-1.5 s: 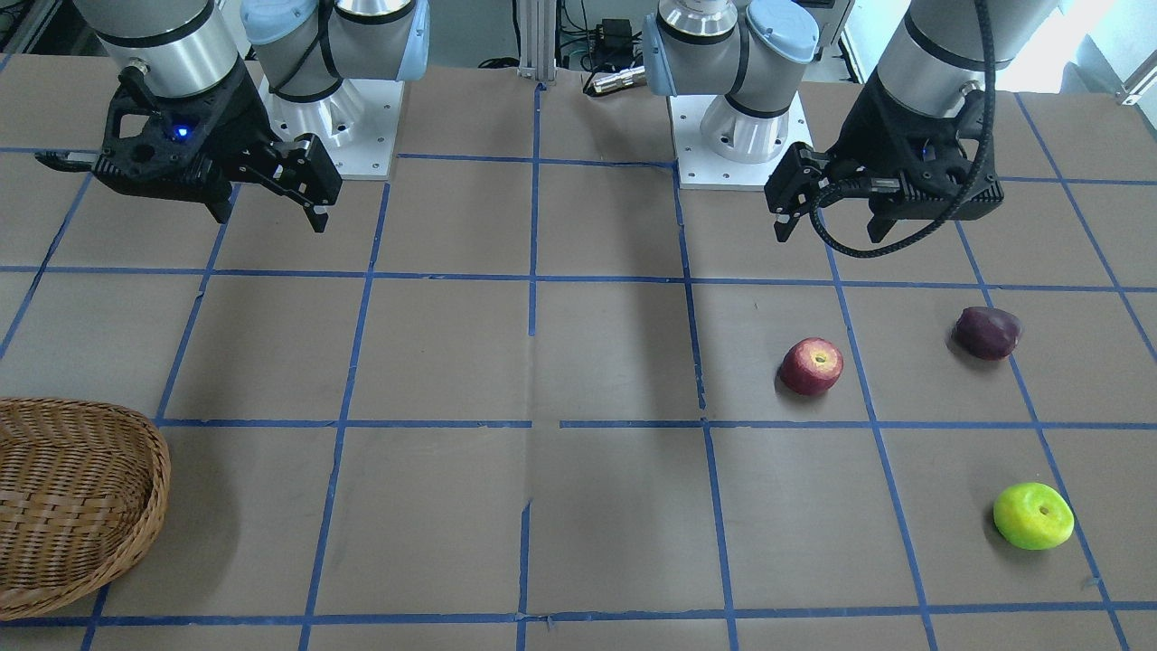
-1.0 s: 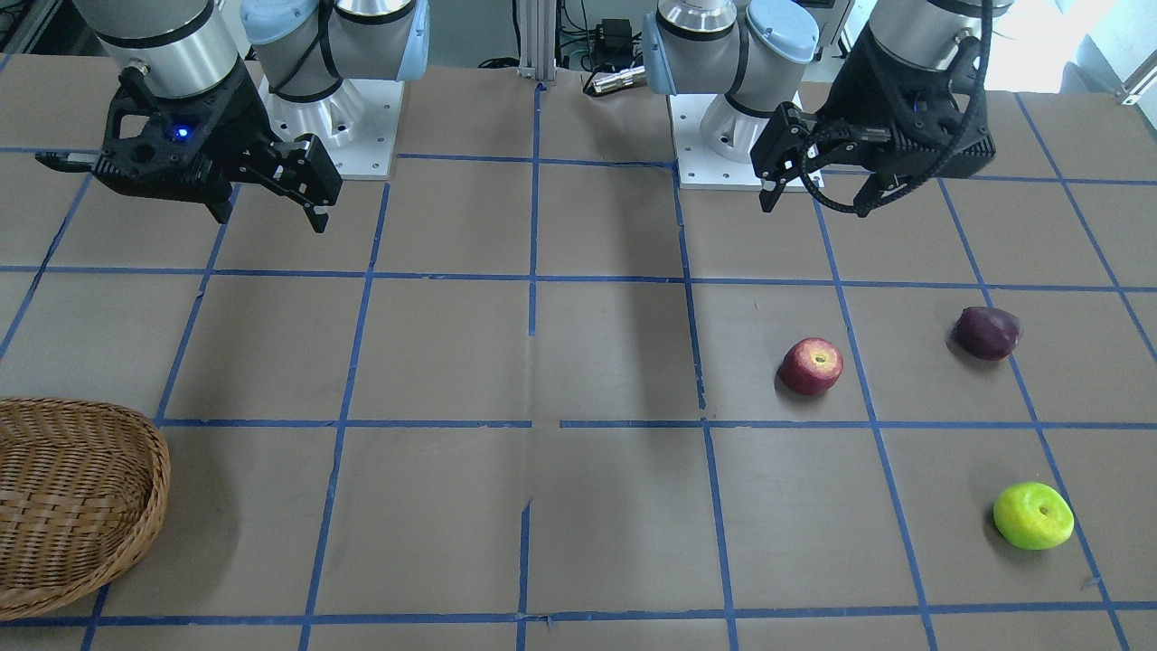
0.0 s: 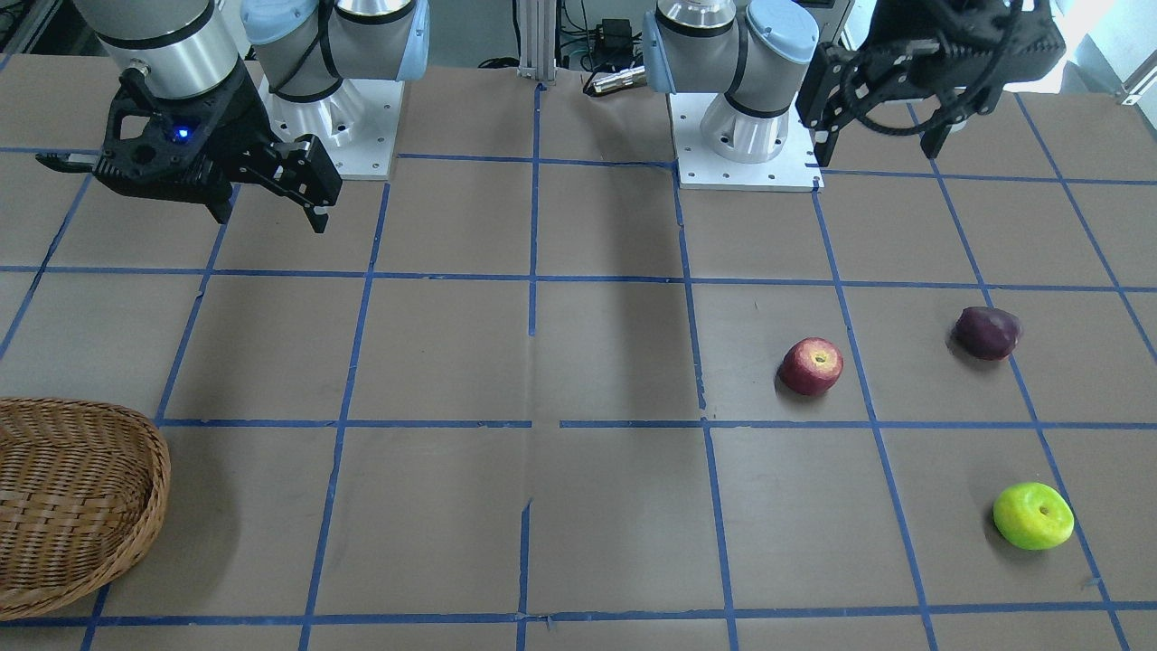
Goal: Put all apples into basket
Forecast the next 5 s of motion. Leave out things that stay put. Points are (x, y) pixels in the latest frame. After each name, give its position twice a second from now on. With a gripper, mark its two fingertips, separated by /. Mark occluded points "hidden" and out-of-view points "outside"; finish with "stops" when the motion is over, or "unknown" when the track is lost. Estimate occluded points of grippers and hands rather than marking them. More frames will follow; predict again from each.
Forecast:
robot's left gripper: (921, 152)/(823, 159) (923, 87)/(822, 87) (894, 153)/(801, 154) (866, 192)/(780, 193) (867, 208)/(782, 210) (893, 219)/(811, 228) (889, 251)/(811, 253) (876, 302)/(808, 303) (871, 325)/(806, 325) (857, 357)/(795, 358) (848, 365)/(789, 366)

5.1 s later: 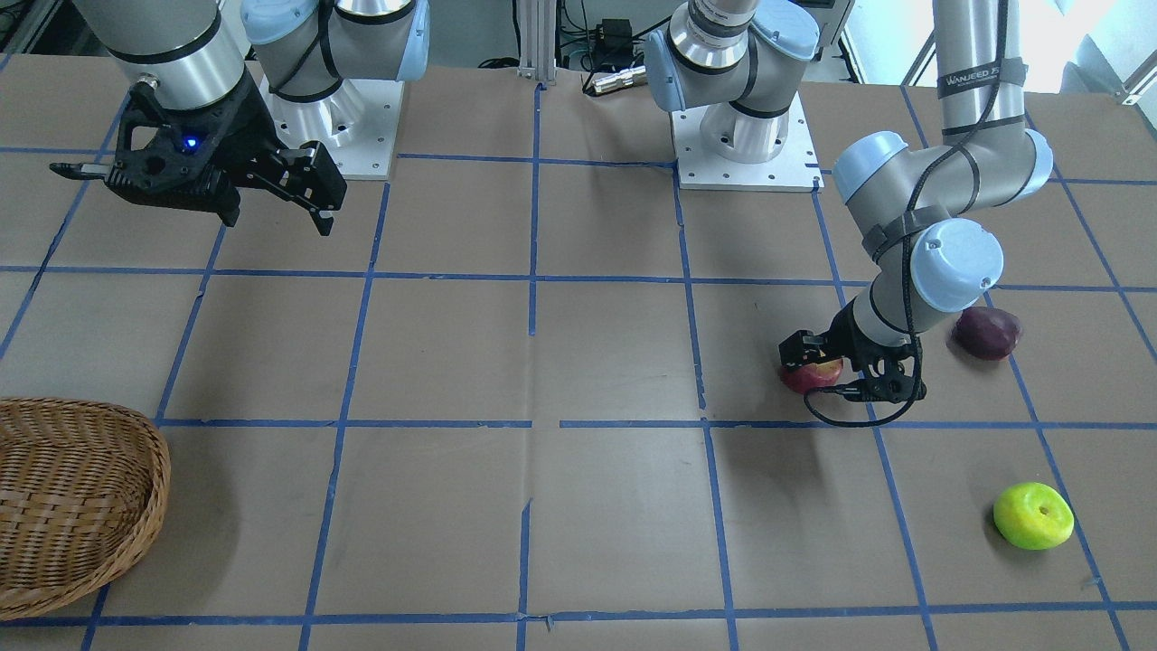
red apple: (812, 365) (731, 369) (650, 373) (570, 376) (543, 401) (519, 423) (518, 424) (518, 426) (517, 427) (517, 427) (451, 423)
robot's left gripper: (848, 365)/(789, 366) (853, 364)/(806, 366) (783, 349)/(733, 352) (603, 363)/(548, 366) (561, 393)/(507, 396) (566, 397)/(499, 400) (632, 403)/(559, 401) (865, 372)/(788, 365) (1004, 333)/(933, 322) (1052, 325)/(989, 309) (1033, 325)/(976, 305)
robot's right gripper: (326, 231)/(240, 222) (329, 251)/(243, 242) (338, 271)/(255, 262) (341, 260)/(258, 252) (352, 258)/(271, 252) (355, 260)/(275, 254) (385, 287)/(311, 276) (466, 350)/(395, 340) (523, 418)/(454, 405) (545, 425)/(479, 412) (545, 430)/(481, 418)

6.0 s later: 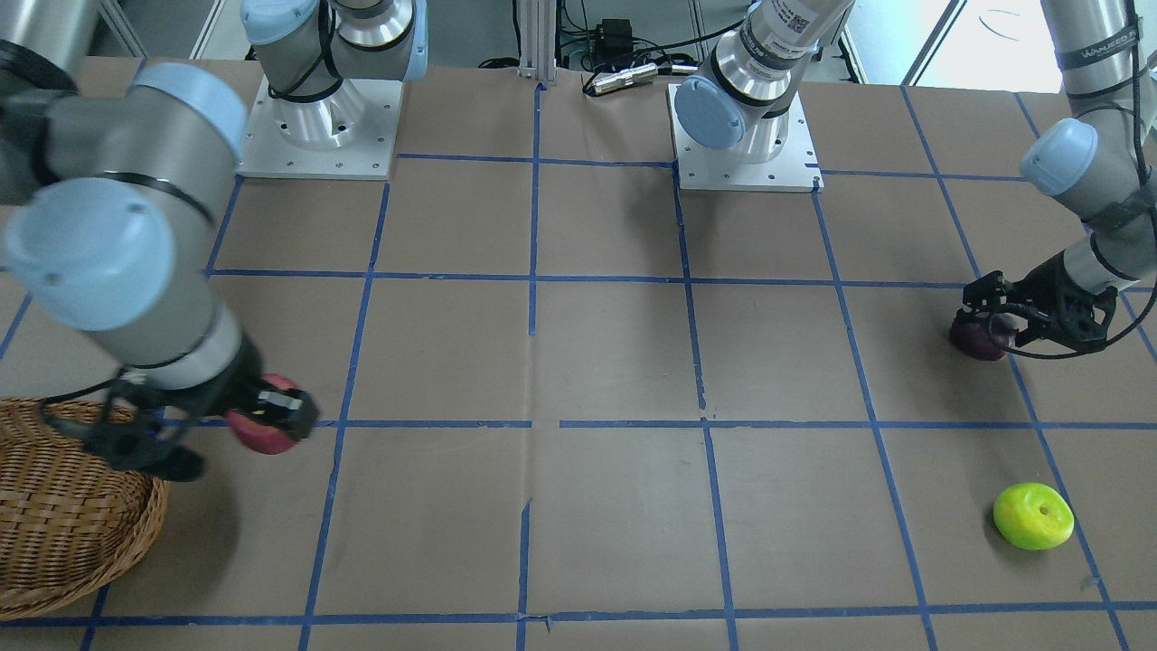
red apple: (264, 414) (26, 411) hidden hidden hidden hidden hidden hidden hidden hidden hidden
dark purple apple: (983, 333) (997, 336) (912, 354) (817, 373) (686, 383) (621, 398) (568, 413) (553, 418) stops
robot's left gripper: (1012, 341)/(959, 320) (1023, 346)/(971, 325) (1038, 330)/(981, 310) (913, 371)/(850, 354) (713, 382)/(651, 374) (614, 382)/(551, 380) (589, 405)/(527, 402) (595, 419)/(526, 415) (726, 434)/(652, 428) (944, 446)/(863, 428) (1093, 481)/(1009, 465)
robot's right gripper: (309, 431)/(247, 411) (32, 425)/outside outside outside outside (24, 456)/outside (167, 443)/(85, 434) (278, 434)/(198, 429) (372, 427)/(296, 416) (502, 430)/(434, 410) (568, 440)/(504, 420)

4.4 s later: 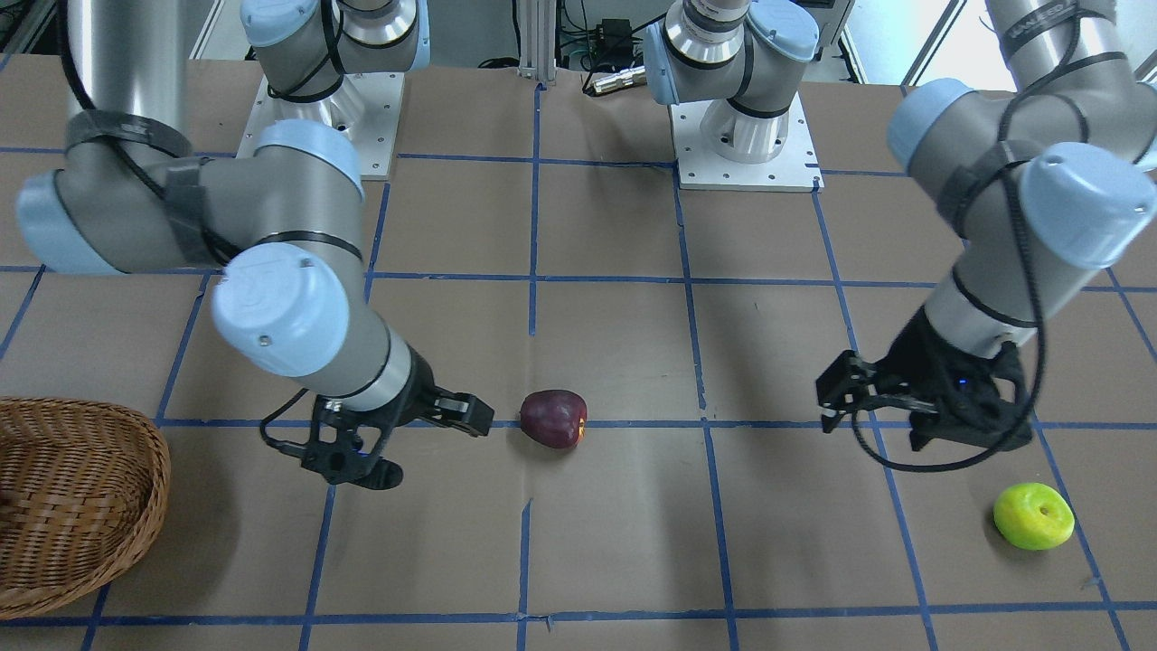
dark purple apple: (553, 418) (553, 418) (553, 418) (554, 418) (558, 418) (562, 412) (548, 414) (530, 419) (337, 452) (167, 467) (34, 463)
green apple: (1032, 515) (1032, 515) (1032, 515) (1032, 515) (1032, 515) (1037, 511) (985, 466) (920, 412) (768, 401) (644, 403) (552, 413)
robot's left gripper: (895, 444)/(816, 428) (1058, 461)/(977, 446) (1152, 529)/(1065, 508) (1123, 536)/(1046, 516) (1083, 537)/(1013, 517) (1065, 524)/(1003, 508) (1057, 482)/(1002, 469) (955, 418)/(898, 408) (799, 384)/(746, 382) (626, 400)/(561, 406) (574, 410)/(513, 415)
robot's right gripper: (471, 427)/(401, 408) (561, 439)/(496, 418) (575, 439)/(512, 420) (576, 437)/(515, 418) (582, 431)/(521, 414) (587, 418)/(527, 403) (582, 417)/(523, 402) (563, 422)/(504, 406) (390, 471)/(329, 444) (157, 481)/(89, 450) (40, 477)/outside

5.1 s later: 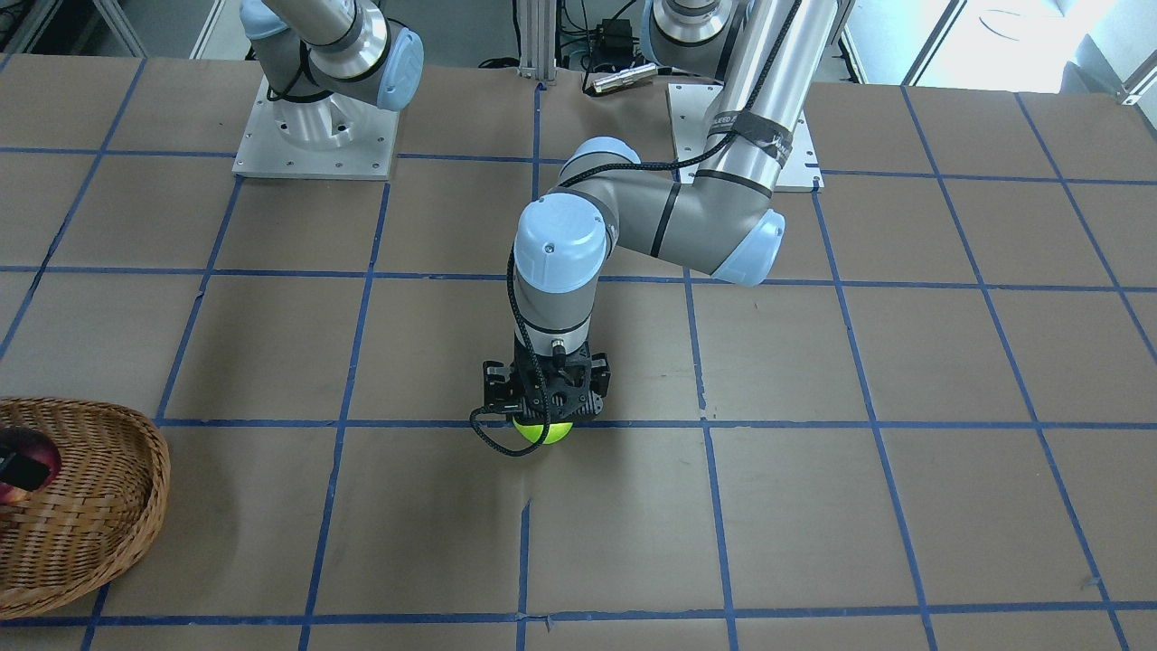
dark purple apple: (20, 463) (11, 474) (11, 481) (18, 487) stops
green apple: (542, 414) (508, 435) (501, 441) (509, 438) (512, 438) stops
robot's left gripper: (573, 410)/(513, 415) (594, 424)/(523, 429) (648, 399)/(570, 405) (753, 263)/(662, 259) (852, 124)/(759, 127) (872, 197)/(784, 198) (856, 211)/(768, 209) (848, 212)/(760, 210) (845, 217)/(759, 215) (845, 219)/(758, 215) (854, 221)/(766, 217)
robot's right gripper: (37, 479)/outside (22, 489)/outside (14, 495)/outside (90, 465)/(12, 440) (342, 446)/(266, 426) (463, 437)/(395, 411) (515, 466)/(462, 421) (516, 470)/(468, 422) (519, 472)/(472, 425) (528, 467)/(479, 422) (534, 456)/(485, 413)

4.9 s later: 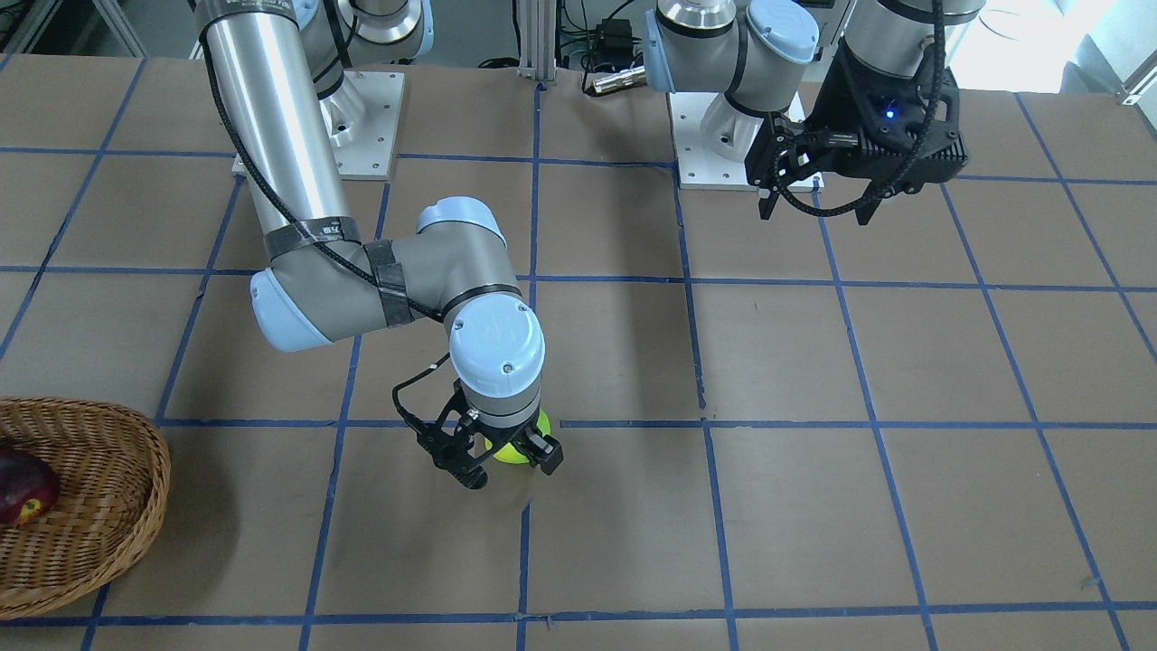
green apple: (519, 434) (524, 431) (513, 430) (349, 443) (207, 455) (72, 466) (68, 468) (95, 467) (83, 461) stops
robot's right gripper: (534, 458)/(485, 415) (543, 451)/(497, 411) (541, 452)/(494, 412) (400, 475)/(348, 430) (165, 472)/(102, 438) (74, 494)/(9, 461) (80, 489)/(11, 455) (135, 458)/(61, 432) (188, 426)/(107, 406) (155, 447)/(67, 425) (162, 459)/(76, 438)

